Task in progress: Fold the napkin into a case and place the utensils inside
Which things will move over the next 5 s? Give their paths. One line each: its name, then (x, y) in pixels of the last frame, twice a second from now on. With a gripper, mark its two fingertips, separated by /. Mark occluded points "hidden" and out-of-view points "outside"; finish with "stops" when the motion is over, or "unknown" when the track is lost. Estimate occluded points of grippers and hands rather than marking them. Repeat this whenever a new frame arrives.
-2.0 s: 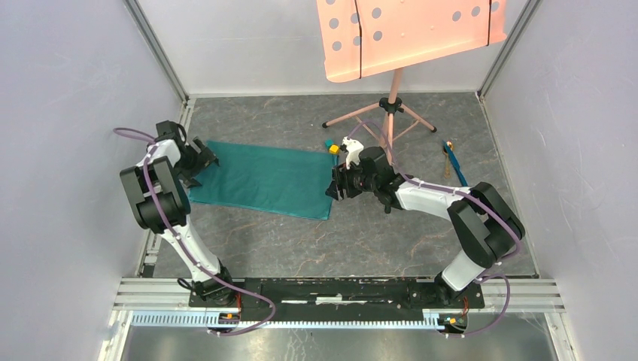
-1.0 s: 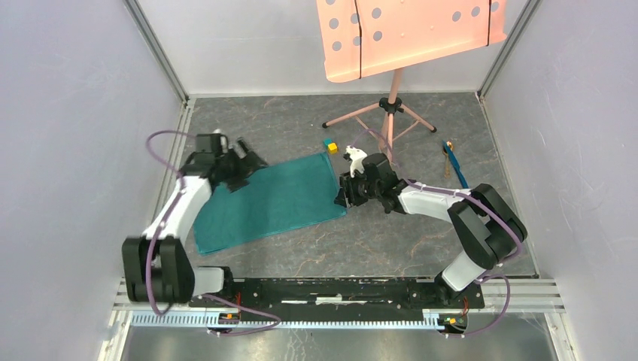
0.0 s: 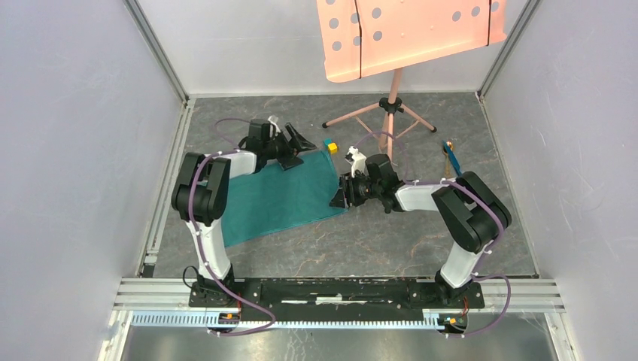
teal cloth napkin: (269, 199) (269, 197) (269, 198) (276, 198) (287, 205) stops
robot's left gripper: (305, 160)/(316, 148) (329, 153)/(338, 140) (326, 152)/(338, 138) (309, 146)/(327, 135) (283, 173)/(304, 169) (268, 167)/(292, 166) (263, 173)/(287, 174) (263, 173)/(288, 175) (258, 173)/(284, 174) (253, 172)/(279, 172) (251, 179)/(277, 178)
robot's right gripper: (330, 204)/(338, 201) (334, 209)/(341, 206) (337, 207)/(346, 203) (330, 193)/(337, 190) (343, 214)/(353, 210) (336, 180)/(356, 173) (350, 196)/(364, 191) (352, 200)/(363, 196) (362, 196)/(362, 196) (360, 183)/(360, 183) (358, 180)/(358, 180)

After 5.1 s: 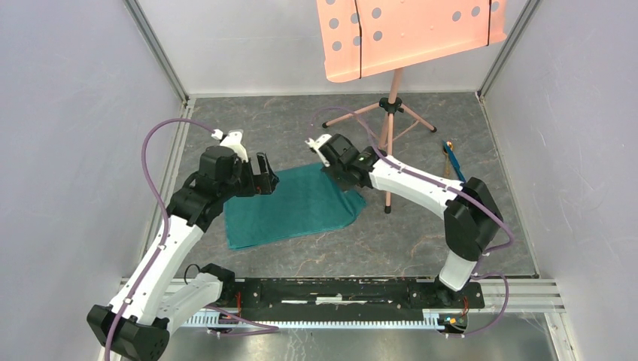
teal cloth napkin: (291, 204) (266, 210) (260, 213) (259, 213) (259, 212) (259, 211) (259, 211) (259, 211) (259, 210) (266, 208) (309, 196)
robot's left gripper: (250, 180)/(276, 178) (197, 181)/(227, 171) (185, 187)/(214, 175) (184, 186)/(214, 174) (186, 186)/(216, 174) (185, 184)/(215, 172) (184, 184)/(214, 172) (183, 185)/(213, 173) (201, 183)/(230, 172) (206, 182)/(234, 172) (233, 190)/(259, 181)
robot's right gripper: (344, 183)/(344, 183) (266, 194)/(266, 194) (240, 203)/(240, 203) (231, 208)/(239, 203) (254, 202)/(268, 192) (255, 208)/(264, 204) (240, 202)/(246, 200) (231, 185)/(243, 181) (275, 215)/(275, 215) (297, 224)/(297, 224) (326, 174)/(328, 172)

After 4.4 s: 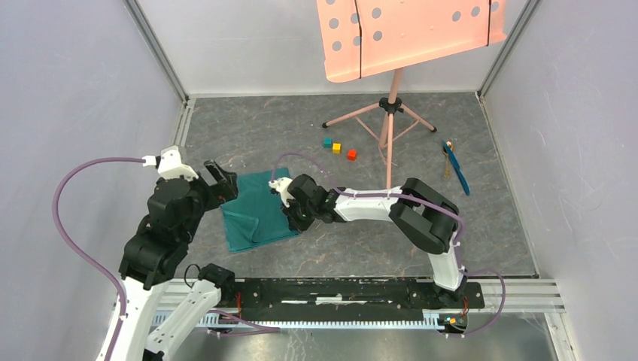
teal cloth napkin: (259, 209) (309, 197) (309, 196) (308, 197) (309, 199) (310, 200) (310, 206) (310, 206) (309, 208) (309, 204) (304, 202)
robot's left gripper: (205, 182)/(234, 172) (224, 187)/(251, 178) (282, 193)/(292, 189) (288, 213)/(291, 212) (287, 214)/(288, 213) (286, 214)/(286, 214) (285, 215)/(286, 214) (284, 219)/(287, 217) (282, 219)/(286, 217) (282, 214)/(290, 210) (277, 222)/(289, 216)
robot's right gripper: (292, 227)/(292, 227) (336, 176)/(336, 176) (326, 200)/(326, 200) (328, 193)/(328, 193) (302, 198)/(309, 191) (310, 207)/(318, 198) (336, 229)/(346, 217) (327, 223)/(333, 217) (322, 237)/(328, 228) (338, 210)/(341, 207) (329, 199)/(332, 195)

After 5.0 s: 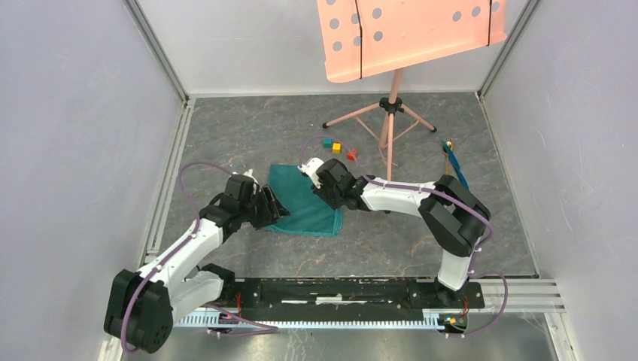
robot's left gripper: (277, 219)/(289, 214) (269, 226)/(280, 220) (265, 212)/(284, 202) (250, 211)/(271, 200) (249, 210)/(270, 200) (249, 210)/(271, 200) (250, 215)/(272, 204) (254, 230)/(266, 221) (258, 226)/(264, 222) (265, 217)/(265, 217) (270, 209)/(270, 209)
robot's right gripper: (328, 200)/(331, 196) (321, 220)/(328, 212) (326, 227)/(343, 229) (328, 230)/(339, 236) (328, 230)/(337, 234) (331, 233)/(336, 236) (332, 234)/(332, 234) (333, 233)/(333, 233) (333, 232)/(333, 232) (333, 228)/(333, 228) (339, 211)/(339, 211)

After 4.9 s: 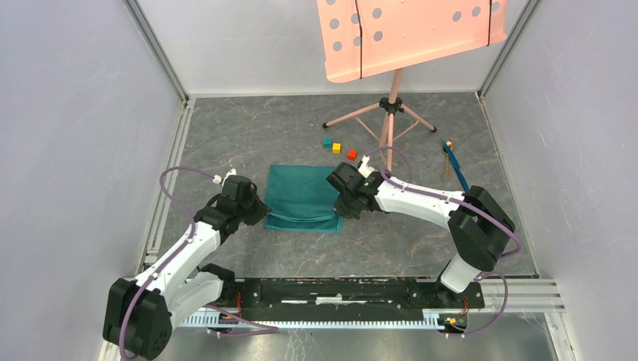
robot's left gripper: (270, 209)/(270, 209) (270, 217)/(270, 217) (268, 219)/(268, 219) (265, 223)/(267, 221) (271, 215)/(273, 214) (274, 225)/(274, 225) stops
robot's right gripper: (339, 213)/(339, 213) (341, 219)/(341, 219) (339, 224)/(339, 224) (338, 226)/(338, 226) (338, 227)/(338, 227) (336, 226)/(336, 226) (324, 214)/(343, 208) (277, 187)/(282, 184) (312, 180)/(317, 177) (325, 179)/(331, 173) (336, 177)/(342, 173)

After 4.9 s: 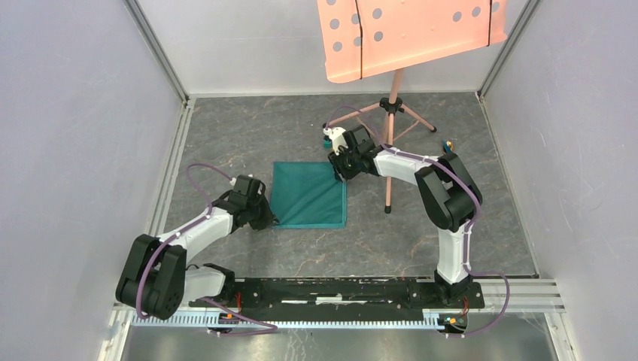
robot's left gripper: (277, 221)/(277, 221) (279, 214)/(279, 214) (272, 220)/(272, 220) (271, 222)/(271, 222) (257, 206)/(278, 195) (261, 220)/(273, 214) (272, 227)/(282, 222) (265, 228)/(280, 220) (278, 225)/(292, 218) stops
robot's right gripper: (337, 177)/(342, 173) (285, 173)/(292, 167) (273, 175)/(275, 174) (270, 161)/(278, 157) (315, 189)/(328, 181) (341, 225)/(349, 224) (345, 217)/(352, 217) (343, 219)/(350, 219) (343, 223)/(349, 224) stops

